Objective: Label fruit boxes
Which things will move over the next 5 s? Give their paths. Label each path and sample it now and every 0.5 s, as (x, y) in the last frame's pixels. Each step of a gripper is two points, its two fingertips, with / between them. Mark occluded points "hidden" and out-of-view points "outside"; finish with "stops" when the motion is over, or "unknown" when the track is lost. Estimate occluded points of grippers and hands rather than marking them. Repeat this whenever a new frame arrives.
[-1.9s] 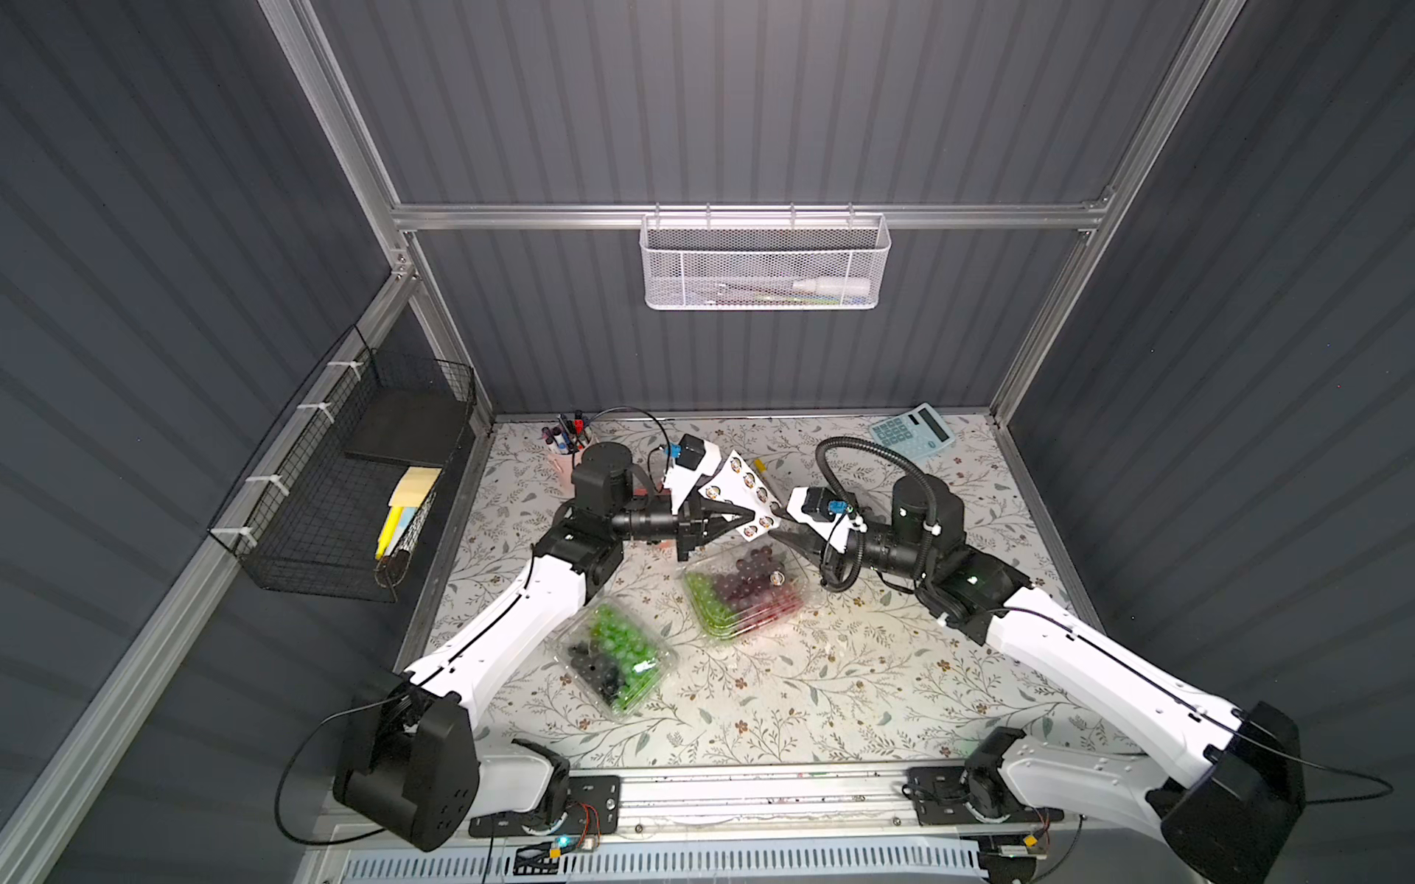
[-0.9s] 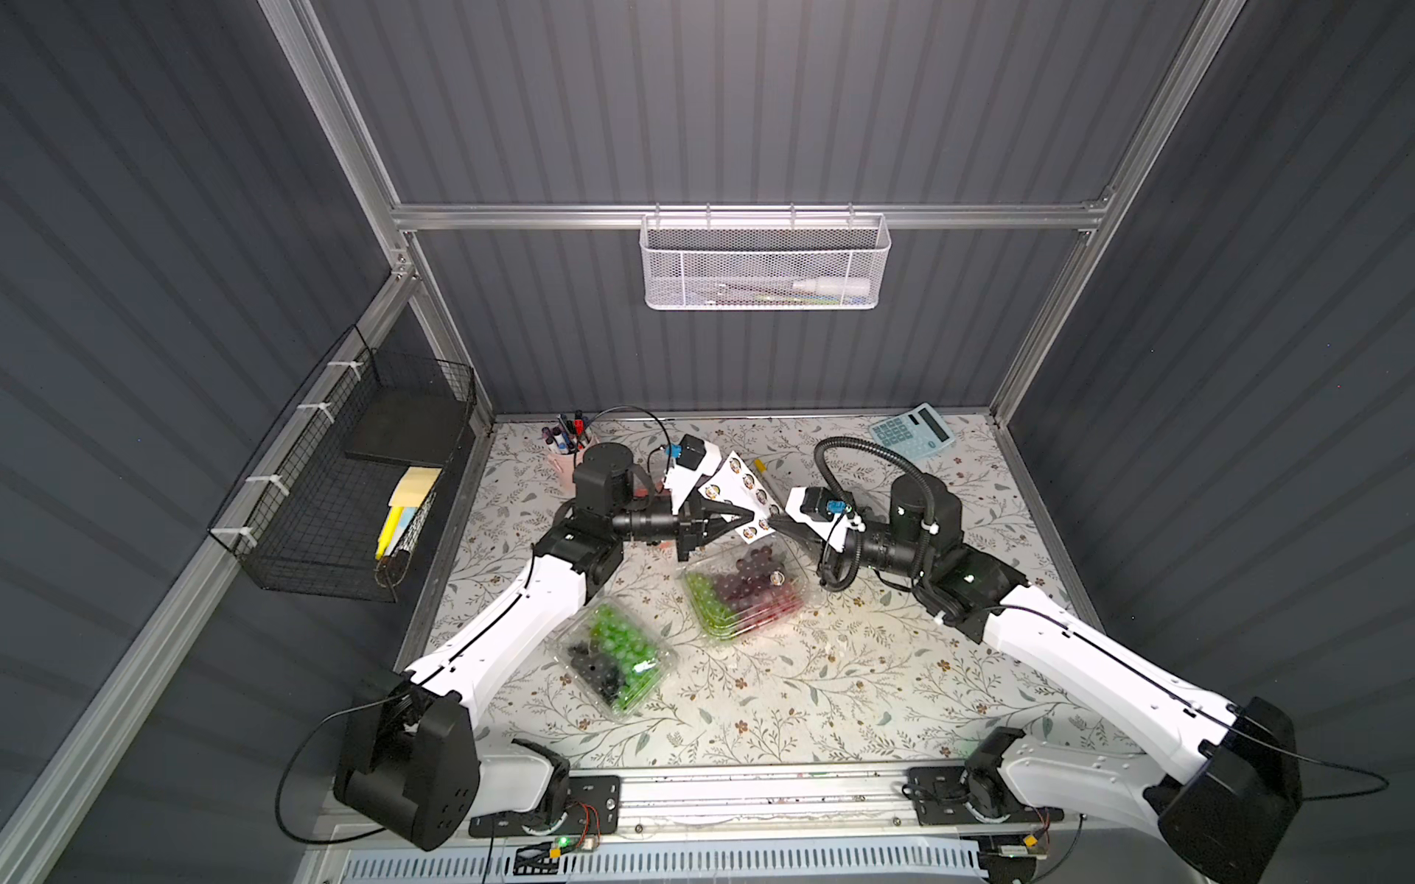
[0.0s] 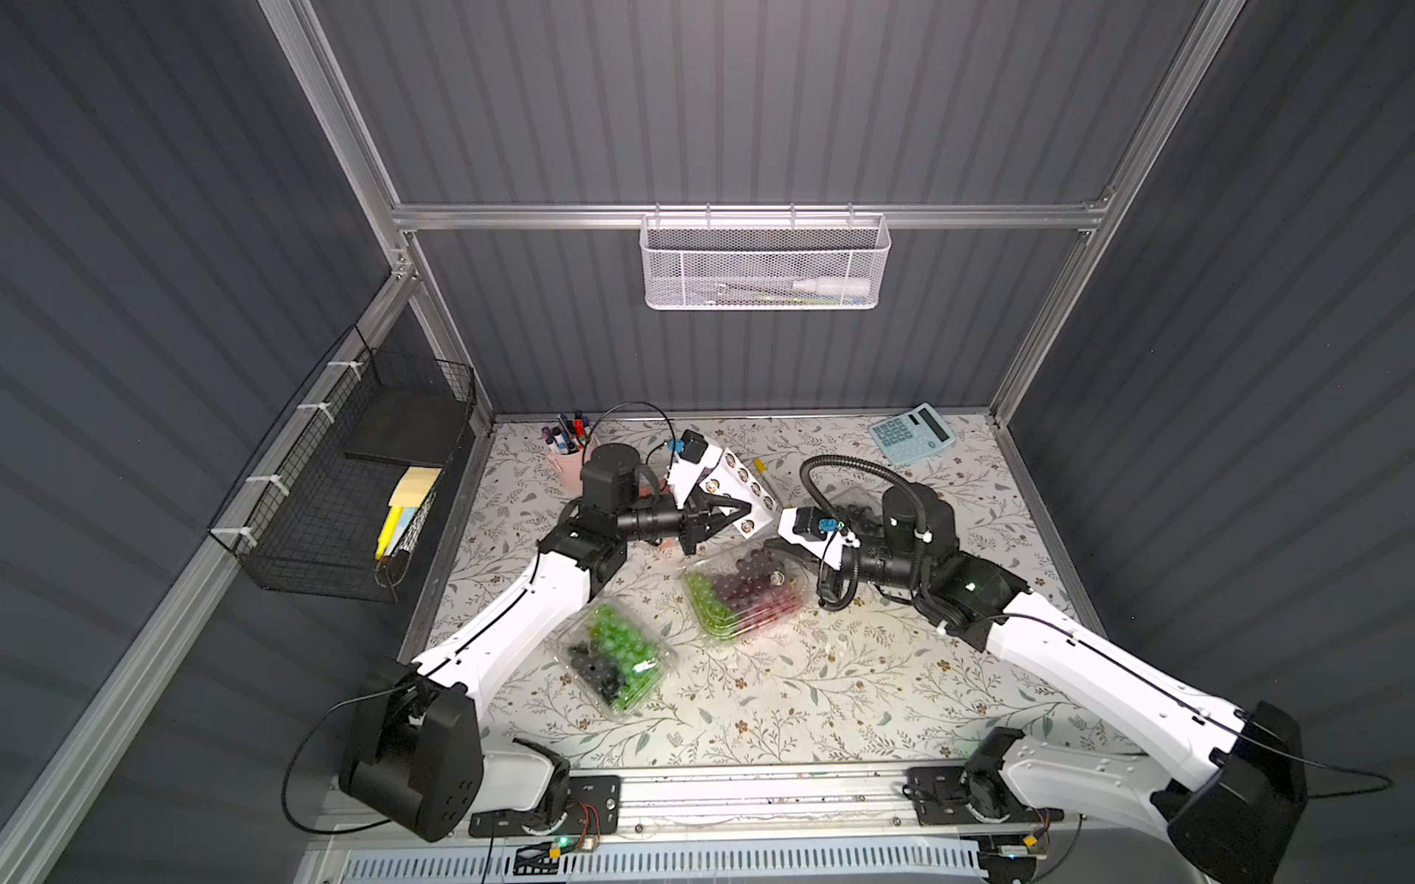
white sticker sheet: (741, 493) (679, 486) (617, 480) stops
robot's left gripper: (749, 507)/(750, 508) (677, 482)/(678, 482) (627, 480)/(628, 480) stops
robot's right gripper: (765, 546)/(765, 545) (698, 606)/(698, 606) (631, 641)/(632, 641) (621, 647)/(621, 647) (629, 646)/(632, 640) (635, 629)/(640, 619) (623, 639)/(624, 636) (623, 650)/(625, 645) (628, 649)/(632, 637) (633, 650)/(635, 644) (625, 662)/(626, 659)

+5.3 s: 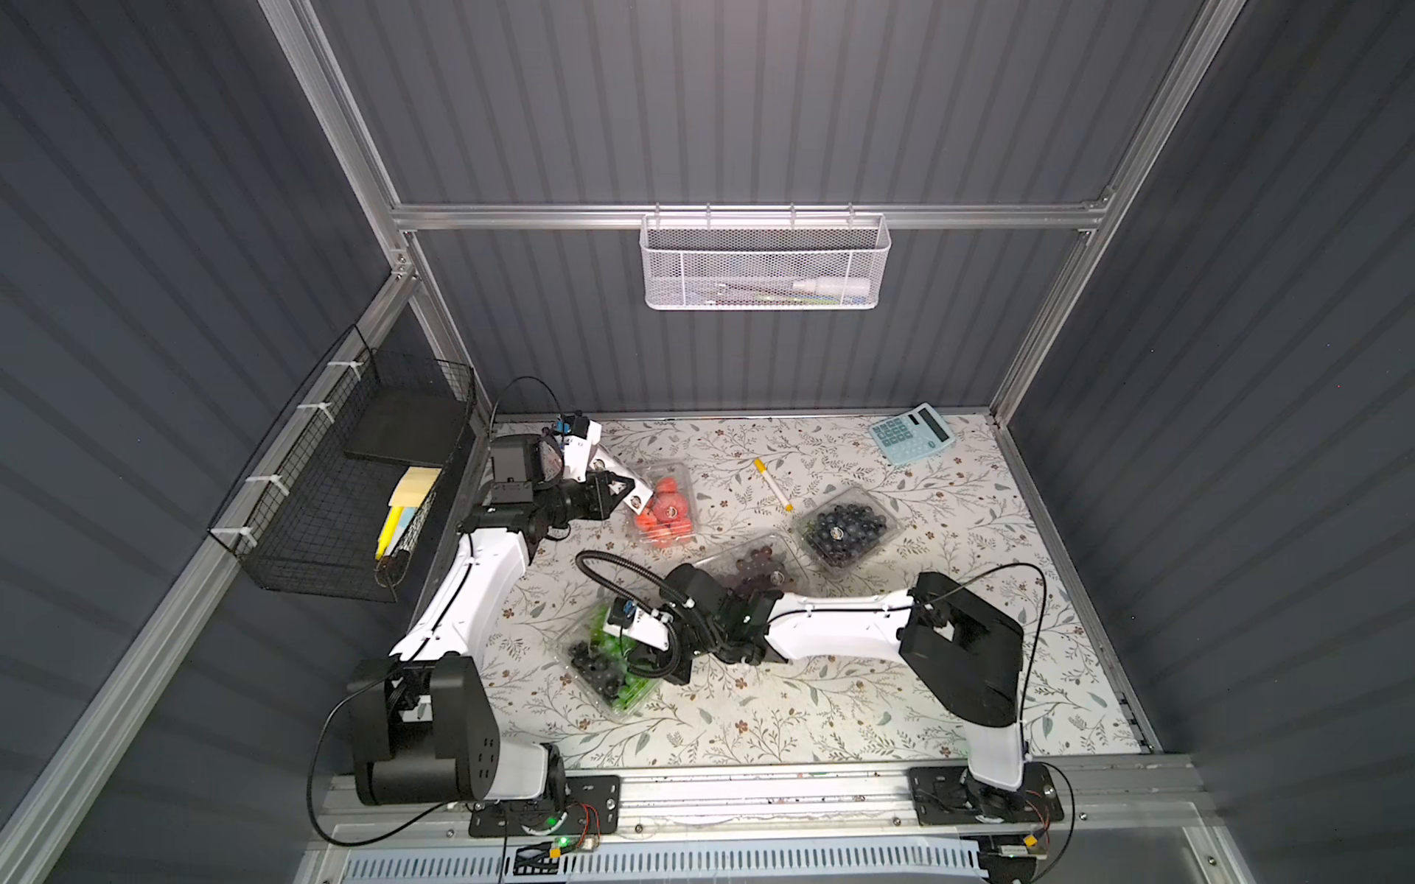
white sticker sheet: (621, 482) (626, 482) (699, 504) (723, 534) (730, 541) (769, 565) (830, 604) (848, 642) (847, 653) stops
robot's left gripper: (632, 484)/(633, 484) (639, 484)/(639, 484) (706, 519)/(706, 520) (731, 552)/(730, 553) (734, 562)/(734, 563) (736, 547)/(736, 554) (708, 510)/(732, 533) (684, 500)/(719, 513) (658, 496)/(699, 502) (583, 514)/(636, 512) (556, 547)/(609, 547)
robot's right gripper: (629, 662)/(629, 659) (630, 643)/(633, 629) (743, 567)/(758, 536) (762, 556)/(774, 520) (747, 562)/(748, 540) (757, 547)/(757, 546) (833, 594)/(833, 594) (859, 655)/(859, 655) (856, 648)/(870, 654) (881, 592)/(934, 606) (909, 539)/(965, 546)

